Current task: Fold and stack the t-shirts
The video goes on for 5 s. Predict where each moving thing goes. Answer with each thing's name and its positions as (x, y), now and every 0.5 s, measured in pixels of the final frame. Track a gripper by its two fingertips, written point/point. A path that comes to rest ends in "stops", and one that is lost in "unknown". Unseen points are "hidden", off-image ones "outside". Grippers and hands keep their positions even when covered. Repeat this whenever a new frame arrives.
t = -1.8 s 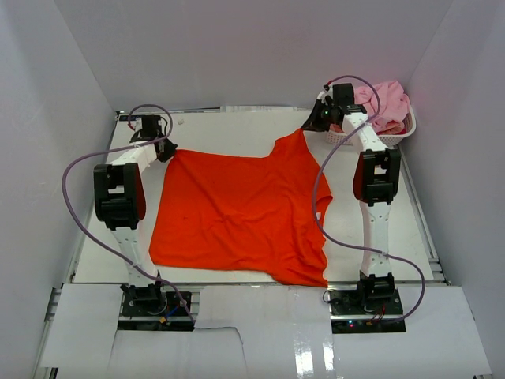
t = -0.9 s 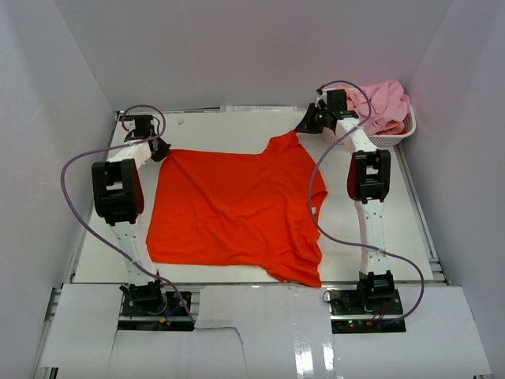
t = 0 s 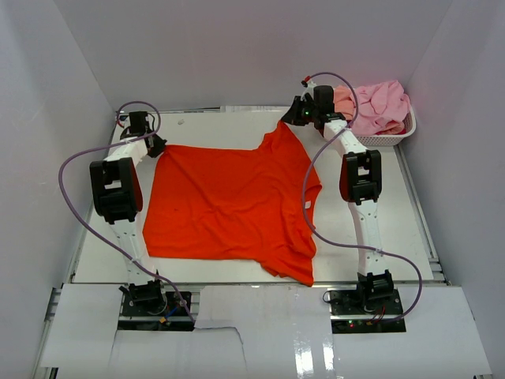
robot's left gripper: (163, 149)/(163, 149) (161, 149)/(161, 149) (161, 149)/(161, 149) (161, 151)/(161, 151) (162, 149)/(162, 149) (161, 137)/(161, 137) (157, 141)/(165, 131) (155, 132)/(165, 123) (165, 135)/(177, 126) (177, 167)/(189, 158) (181, 171)/(193, 162)
robot's right gripper: (283, 119)/(283, 119) (285, 116)/(285, 116) (285, 112)/(285, 112) (288, 112)/(288, 112) (288, 112)/(288, 112) (287, 113)/(287, 113) (287, 114)/(287, 114) (280, 115)/(297, 114) (276, 128)/(295, 123) (287, 176)/(309, 172) (285, 189)/(306, 185)

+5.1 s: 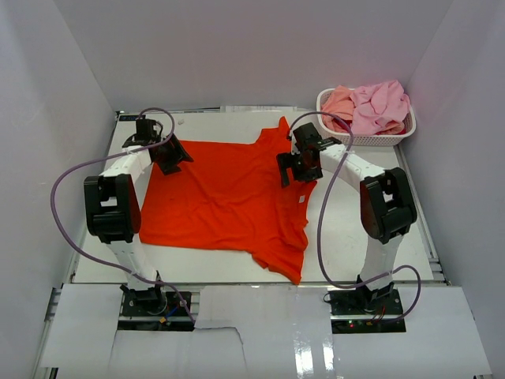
orange-red t-shirt: (230, 196) (230, 196) (230, 196) (232, 194) (234, 191) (236, 184) (237, 177) stops
robot's left gripper: (181, 169)/(192, 160) (178, 168)/(190, 159) (179, 170)/(189, 162) (177, 175)/(188, 167) (178, 171)/(188, 163) (179, 164)/(190, 156) (181, 159)/(191, 151) (163, 130)/(176, 120) (173, 177)/(187, 170) (199, 213)/(213, 209) (213, 225)/(228, 223)
robot's right gripper: (283, 186)/(305, 182) (281, 173)/(294, 170) (284, 171)/(298, 169) (285, 169)/(300, 166) (287, 161)/(302, 159) (285, 150)/(301, 149) (288, 141)/(304, 141) (289, 120)/(307, 117) (294, 206)/(312, 199) (289, 261)/(305, 248) (293, 261)/(304, 248)

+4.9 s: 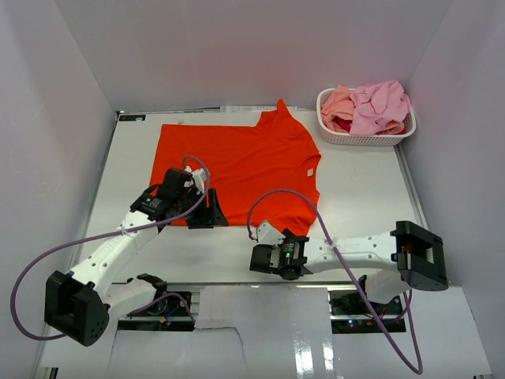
robot's left gripper: (214, 225)/(227, 223) (202, 214)/(218, 209) (183, 205)/(198, 198) (178, 204)/(192, 196) (177, 204)/(191, 196) (176, 204)/(190, 196) (176, 205)/(190, 197) (165, 207)/(179, 197) (154, 214)/(166, 201) (141, 220)/(152, 205) (142, 228)/(151, 217)
robot's right gripper: (293, 262)/(304, 249) (289, 260)/(298, 246) (283, 264)/(291, 252) (288, 263)/(293, 255) (291, 262)/(296, 255) (291, 261)/(295, 254) (289, 259)/(289, 259) (273, 249)/(273, 249) (281, 225)/(281, 225) (281, 216)/(281, 216) (277, 220)/(277, 220)

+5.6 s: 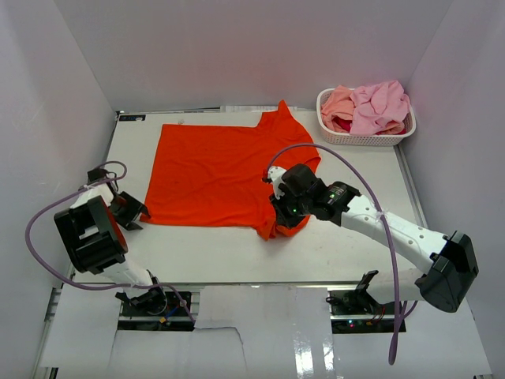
orange-red t-shirt: (234, 175) (234, 175) (235, 175) (235, 174) (236, 170) (236, 167) (236, 165) (236, 162) stops
robot's left gripper: (142, 227)/(149, 217) (144, 219)/(145, 218) (145, 213)/(145, 213) (148, 202)/(148, 202) (149, 198)/(149, 198) (150, 205)/(150, 205) (148, 203)/(148, 203) (141, 194)/(141, 194) (135, 184)/(135, 184) (134, 176)/(134, 176) (152, 172)/(152, 172)
robot's right gripper: (277, 222)/(277, 222) (277, 222)/(277, 222) (286, 214)/(286, 214) (290, 210)/(290, 210) (297, 188)/(297, 188) (305, 181)/(305, 181) (311, 178)/(311, 178) (314, 176)/(314, 176) (313, 176)/(313, 176) (308, 172)/(308, 172) (306, 174)/(306, 174)

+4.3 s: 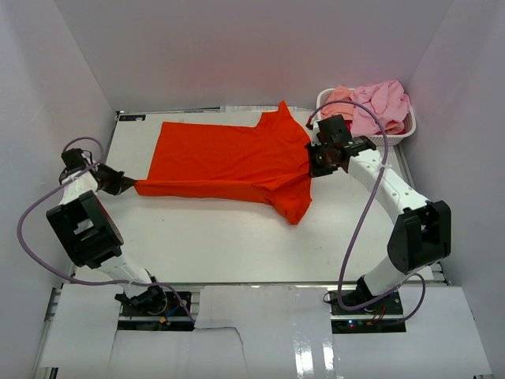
robot's left gripper: (135, 181)/(135, 181) (146, 170)/(146, 170) (150, 171)/(150, 171) (149, 171)/(149, 171) (146, 164)/(146, 164) (145, 161)/(145, 161) (147, 164)/(147, 164) (151, 166)/(151, 166) stops
robot's right gripper: (310, 175)/(310, 175) (307, 173)/(307, 173) (304, 171)/(304, 171) (305, 167)/(305, 167) (305, 162)/(305, 162) (305, 160)/(305, 160) (303, 160)/(303, 160) (300, 162)/(300, 162) (299, 167)/(299, 167) (299, 162)/(299, 162) (300, 162)/(300, 162)

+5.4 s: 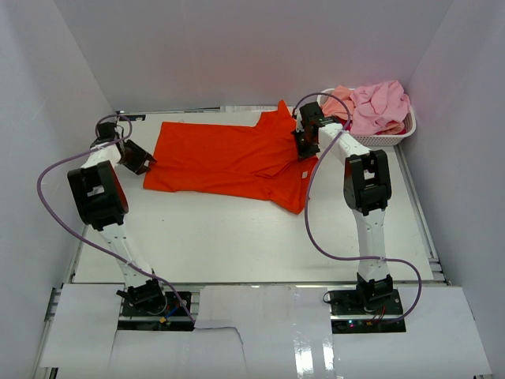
robot's left gripper: (151, 168)/(156, 161) (142, 147)/(148, 139) (183, 149)/(190, 144) (226, 179)/(226, 179) (247, 191)/(247, 191) (251, 190)/(251, 190) stops
robot's right gripper: (300, 160)/(300, 160) (299, 152)/(308, 150) (284, 158)/(295, 155) (274, 177)/(284, 174) (269, 187)/(279, 185) (266, 182)/(275, 180) (263, 180)/(273, 178) (258, 169)/(268, 167) (258, 146)/(268, 145) (271, 160)/(272, 159) (272, 172)/(272, 172)

